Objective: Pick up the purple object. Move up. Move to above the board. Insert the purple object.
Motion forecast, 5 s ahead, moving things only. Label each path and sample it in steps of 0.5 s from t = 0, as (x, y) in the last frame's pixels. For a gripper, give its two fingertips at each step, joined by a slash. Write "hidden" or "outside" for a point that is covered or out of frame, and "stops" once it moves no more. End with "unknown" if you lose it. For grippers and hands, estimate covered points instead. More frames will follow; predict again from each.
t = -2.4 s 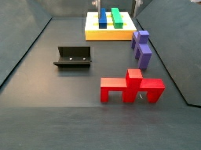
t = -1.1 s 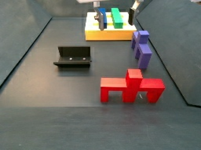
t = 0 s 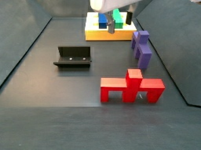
gripper: (111, 32)/(128, 24) (117, 30)/(138, 25) (120, 26)/(145, 24) (120, 25)/(146, 27) (122, 26)/(146, 31) (124, 25)/(143, 32) (126, 22)/(139, 31) (133, 27)/(139, 37) (139, 31)/(144, 42) (136, 32)/(140, 43) (139, 32)/(143, 43)

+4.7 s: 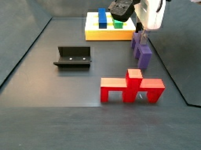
purple three-legged block: (141, 49) (141, 49) (141, 48) (140, 47) (139, 45) (144, 29) (152, 5) hidden hidden hidden hidden
gripper: (137, 32)/(142, 43) (140, 34)/(143, 41) (141, 35)/(143, 40) (139, 34)/(141, 39) (138, 33)/(140, 38) (142, 19)/(144, 23) outside outside outside outside outside

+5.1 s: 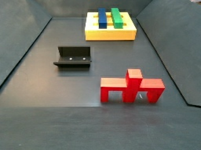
purple three-legged block: hidden hidden hidden (110, 0) (110, 0) (110, 1) (110, 2) (110, 3) (109, 5) (109, 7) (109, 8)
gripper: outside outside outside outside outside outside outside outside outside outside (103, 1)/(111, 0)

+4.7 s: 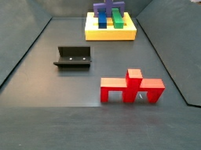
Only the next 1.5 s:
gripper: (104, 0)/outside (103, 1)/(111, 0) (104, 3)/(111, 2) (104, 4)/(111, 4)

